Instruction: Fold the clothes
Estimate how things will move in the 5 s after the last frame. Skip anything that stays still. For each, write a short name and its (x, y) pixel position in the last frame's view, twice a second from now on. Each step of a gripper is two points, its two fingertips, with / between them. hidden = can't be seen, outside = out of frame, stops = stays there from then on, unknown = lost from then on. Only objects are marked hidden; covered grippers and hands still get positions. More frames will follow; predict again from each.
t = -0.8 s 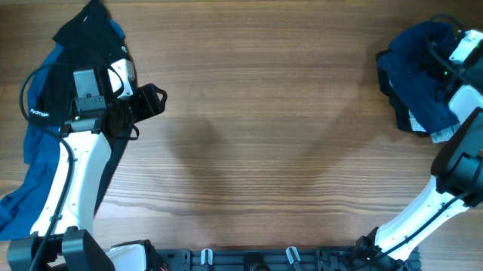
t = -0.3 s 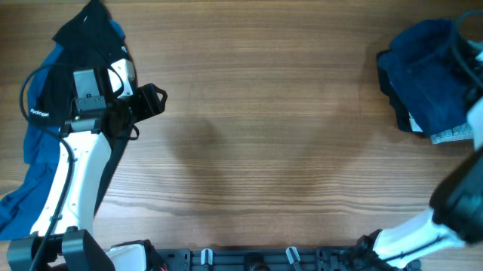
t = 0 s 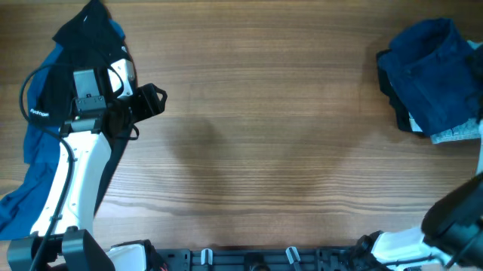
robot's left gripper: (141, 101)/(163, 94) (141, 101)/(163, 94) (140, 100)/(163, 93) (128, 88)/(157, 84) (123, 118)/(154, 111) (119, 127)/(156, 116) (120, 128)/(156, 116) (120, 108)/(157, 99) (120, 119)/(160, 121) (134, 139)/(172, 142) (129, 144)/(167, 144)
robot's right gripper: (479, 51)/outside (457, 76)/(475, 105) outside (424, 38)/(460, 24) (319, 68)/(357, 58) (340, 80)/(380, 87) (335, 84)/(374, 92) stops

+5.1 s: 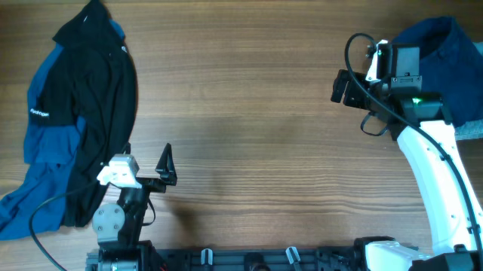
robot's right gripper: (336, 84)/(374, 92) (336, 84)/(374, 92) (336, 84)/(374, 92) (354, 77)/(398, 85) (349, 126)/(387, 127) (335, 142)/(374, 135) stops

